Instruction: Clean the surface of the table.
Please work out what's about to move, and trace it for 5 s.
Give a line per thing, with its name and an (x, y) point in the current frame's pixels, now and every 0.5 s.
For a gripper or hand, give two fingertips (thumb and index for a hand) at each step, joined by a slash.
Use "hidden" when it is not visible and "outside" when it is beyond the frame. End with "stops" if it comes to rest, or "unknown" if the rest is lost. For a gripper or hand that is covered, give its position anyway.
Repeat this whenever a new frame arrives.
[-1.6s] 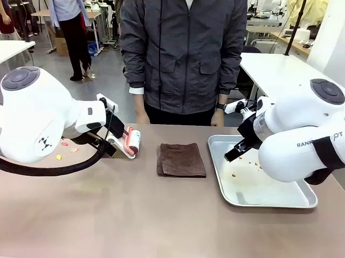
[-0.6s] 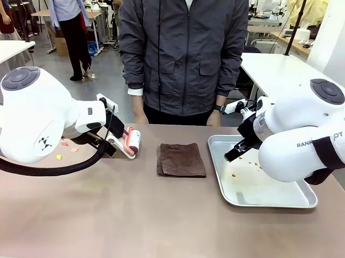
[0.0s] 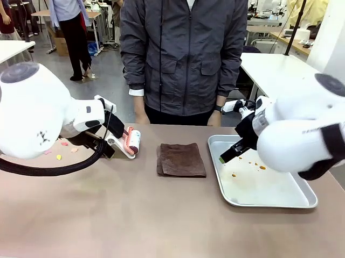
robot's left gripper: (111, 158)/(91, 147) (99, 134)/(79, 138) (42, 99)/(35, 117) outside outside outside (26, 72)/(20, 96) (77, 87)/(63, 102) (110, 108)/(93, 119) (110, 120)/(92, 129) (112, 120)/(93, 129)
robot's right gripper: (239, 149)/(221, 160) (273, 147)/(252, 143) (313, 131)/(309, 107) outside outside outside (329, 133)/(321, 113) (246, 142)/(230, 132) (210, 152)/(190, 142) (203, 158)/(183, 148) (204, 156)/(184, 145)

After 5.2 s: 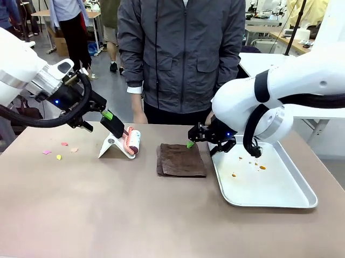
pink lint roller with black handle: (123, 133) (123, 133) (123, 133) (123, 133) (123, 133) (123, 133) (123, 132) (123, 132) (122, 121) (110, 105) (75, 101)
brown cloth: (181, 160) (181, 160) (181, 160) (181, 160) (180, 160) (179, 160) (178, 161) (178, 161) (179, 157) (189, 146) (219, 136)
robot's left gripper: (112, 119)/(94, 130) (113, 111)/(97, 124) (116, 113)/(100, 126) (116, 113)/(100, 127) (115, 116)/(102, 127) (113, 119)/(104, 127) (110, 123)/(108, 125) (110, 123)/(108, 125) (109, 116)/(107, 118) (97, 95)/(95, 98) (40, 92)/(41, 96)
robot's right gripper: (209, 155)/(188, 146) (210, 143)/(188, 138) (204, 158)/(183, 153) (201, 161)/(179, 157) (197, 157)/(179, 153) (194, 157)/(181, 154) (189, 156)/(186, 156) (188, 156)/(187, 156) (188, 153)/(187, 153) (192, 132)/(191, 131) (219, 123)/(218, 121)

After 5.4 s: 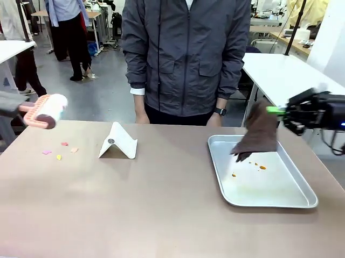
pink lint roller with black handle: (28, 109) (23, 120) (18, 131) (17, 133) (17, 133) (17, 133) (17, 132) (15, 131) (6, 135) (13, 144) (16, 146)
brown cloth: (258, 133) (276, 132) (294, 131) (298, 131) stops
hand on the left: (149, 124)/(144, 132) (148, 124)/(143, 132) (146, 124)/(141, 132) (146, 124)/(141, 131) (131, 111)/(120, 118) (106, 94)/(85, 100) (101, 97)/(80, 103) (103, 100)/(82, 106) (103, 100)/(83, 107) stops
robot's right gripper: (274, 111)/(274, 109) (310, 115)/(310, 114) stops

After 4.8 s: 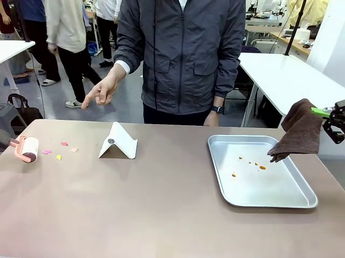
pink lint roller with black handle: (14, 146) (19, 147) (34, 145) (50, 144) (61, 140) (51, 129) (29, 118) (23, 117) (22, 118) stops
brown cloth: (298, 131) (298, 131) (298, 131) (298, 131) (298, 131) (298, 131) (298, 131) (298, 131) (298, 131) (297, 132) (289, 137)
magenta paper scrap: (47, 152) (47, 152) hidden hidden hidden hidden (54, 114) (53, 115) stops
yellow paper scrap: (59, 157) (59, 157) (67, 152) (76, 147) (81, 142) (71, 133) (43, 121) (35, 119) (33, 119) stops
hand on the left: (102, 102)/(82, 109) (102, 103)/(82, 110) (115, 110)/(101, 118) (128, 118)/(119, 125) (137, 125)/(133, 132) stops
robot's left gripper: outside outside (9, 140)/(7, 143) (32, 142)/(30, 145) (44, 142)/(42, 145) (31, 128)/(29, 130) outside outside outside stops
robot's right gripper: (310, 113)/(311, 111) (310, 113)/(311, 111) (310, 113)/(311, 111) (310, 113)/(311, 111) (310, 113)/(311, 111) (310, 113)/(311, 111) (310, 113)/(311, 111) (310, 113)/(311, 111) (310, 113)/(311, 111) (310, 113)/(311, 111) (299, 120)/(299, 118)

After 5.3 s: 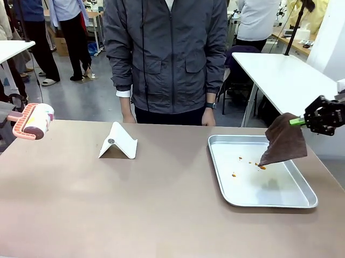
brown cloth: (285, 140) (282, 154) (275, 162) (261, 164) (242, 167) (238, 172) (250, 169) (253, 167) (257, 166) (254, 161) (263, 146)
hand on the left: (136, 125)/(132, 132) (144, 124)/(139, 132) (150, 124)/(145, 131) (151, 123)/(147, 131) stops
hand on the right: (202, 125)/(206, 132) (208, 124)/(212, 131) (212, 125)/(216, 131) (213, 126)/(217, 132) (212, 126)/(217, 133) (213, 127)/(217, 134) stops
robot's right gripper: (290, 126)/(290, 125) (286, 142)/(285, 142) (263, 156)/(262, 155) (249, 159)/(248, 158) (224, 162)/(224, 162) (222, 170)/(222, 169) (236, 164)/(235, 163) (254, 158)/(253, 158) (250, 156)/(249, 156) (242, 155)/(242, 155) (257, 129)/(257, 128)

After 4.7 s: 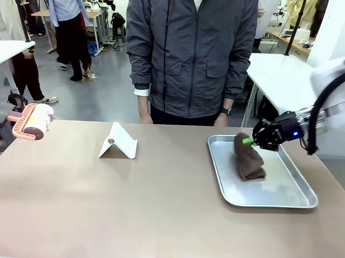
brown cloth: (249, 157) (272, 139) (298, 122) (290, 127) (263, 143) (249, 155) (239, 166) (230, 174) (229, 175) (227, 169) (226, 163)
robot's right gripper: (244, 145)/(243, 144) (272, 120)/(272, 118) (313, 98)/(315, 97) (313, 100)/(314, 98) (271, 124)/(271, 122) (237, 150)/(237, 149) (231, 168)/(230, 167) (230, 171)/(229, 170) (225, 174)/(224, 174) (225, 175)/(224, 174) (222, 160)/(222, 160)

